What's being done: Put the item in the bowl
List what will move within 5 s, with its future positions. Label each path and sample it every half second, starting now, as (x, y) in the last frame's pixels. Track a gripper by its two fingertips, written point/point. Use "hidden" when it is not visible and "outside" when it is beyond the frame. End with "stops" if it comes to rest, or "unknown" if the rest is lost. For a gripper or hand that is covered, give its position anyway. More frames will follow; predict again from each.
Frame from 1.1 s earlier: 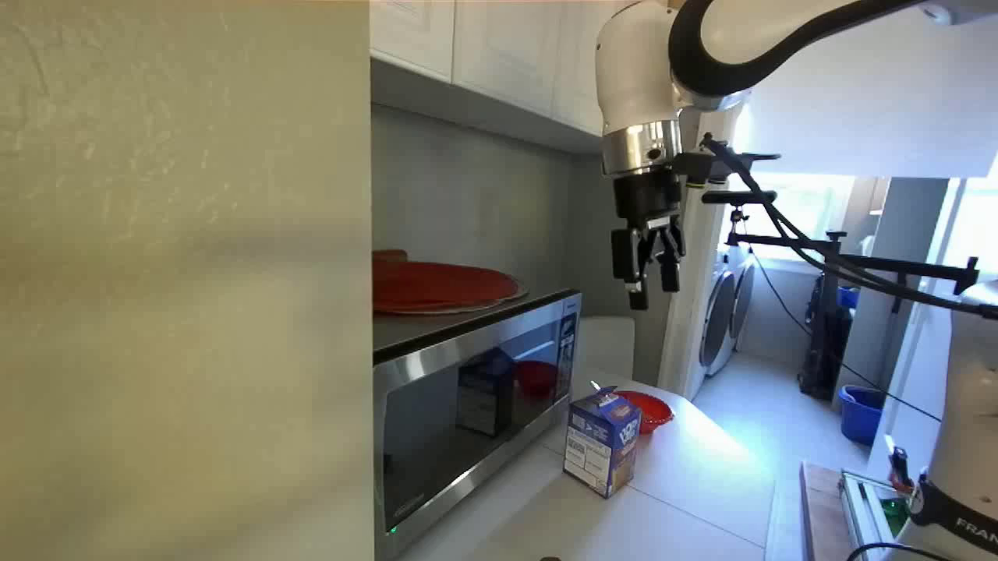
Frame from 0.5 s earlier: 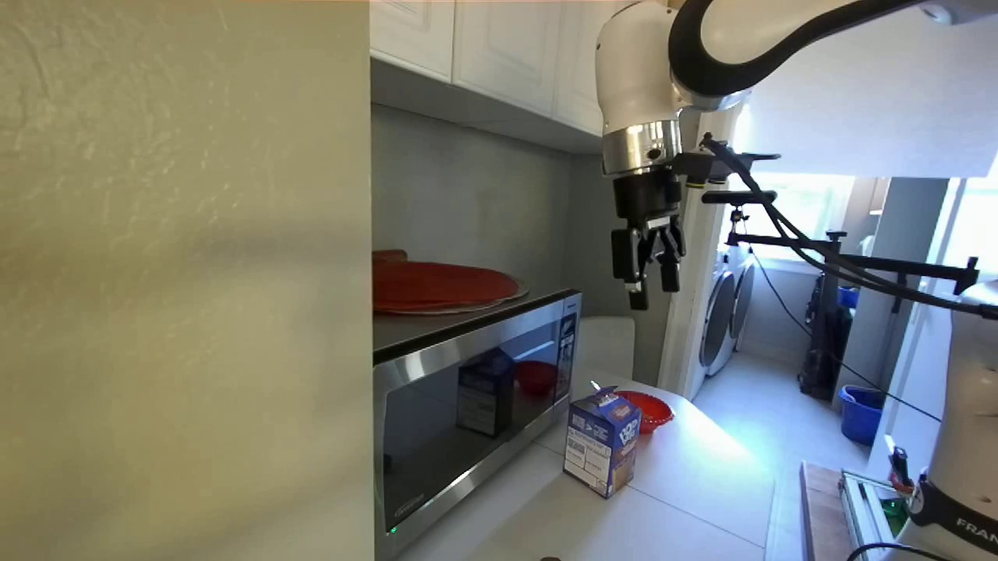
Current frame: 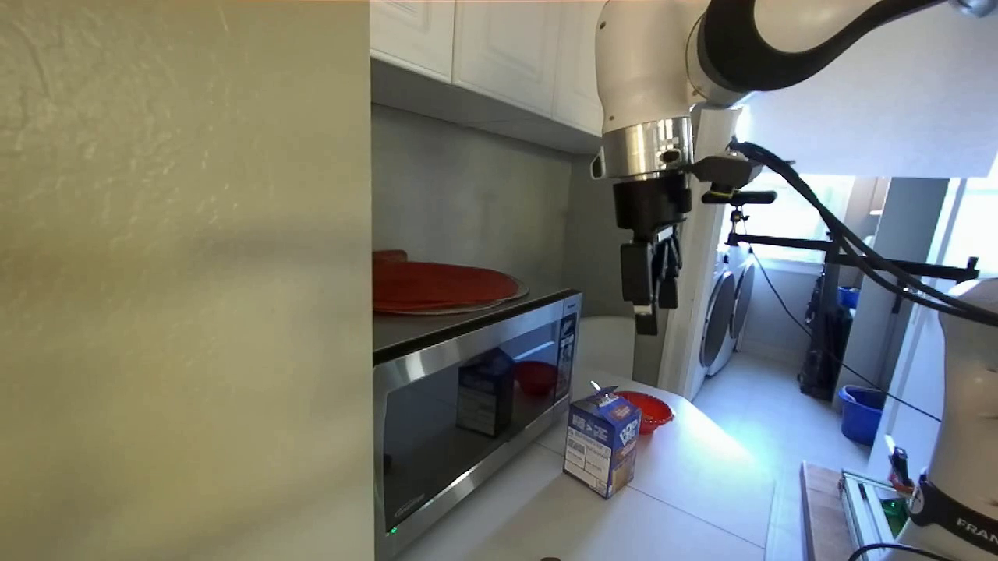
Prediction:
gripper: (666, 306)/(646, 330) (661, 369)/(626, 397) (645, 420)/(609, 448) (645, 419)/(609, 448) (631, 434)/(592, 461) (616, 481)/(576, 510) (611, 530)/(570, 559) (608, 556)/outside (596, 555)/outside outside outside

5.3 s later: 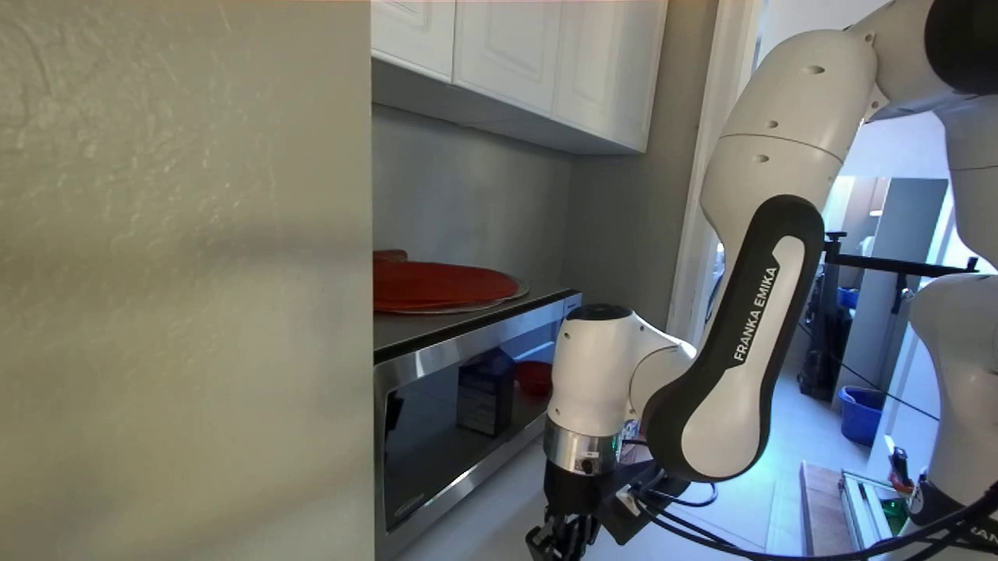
small brown wrapped snack: hidden (619, 510) (649, 376) (648, 379) (648, 383) (647, 387) (643, 397) (640, 407) stops
gripper: outside (617, 506)/(607, 517) (648, 379)/(644, 385) (682, 332)/(678, 334) (663, 352)/(657, 354) (651, 388)/(644, 392) (642, 399)/(634, 402) (646, 397)/(629, 404) (647, 367)/(620, 376) (670, 335)/(650, 343) (681, 323)/(670, 332)

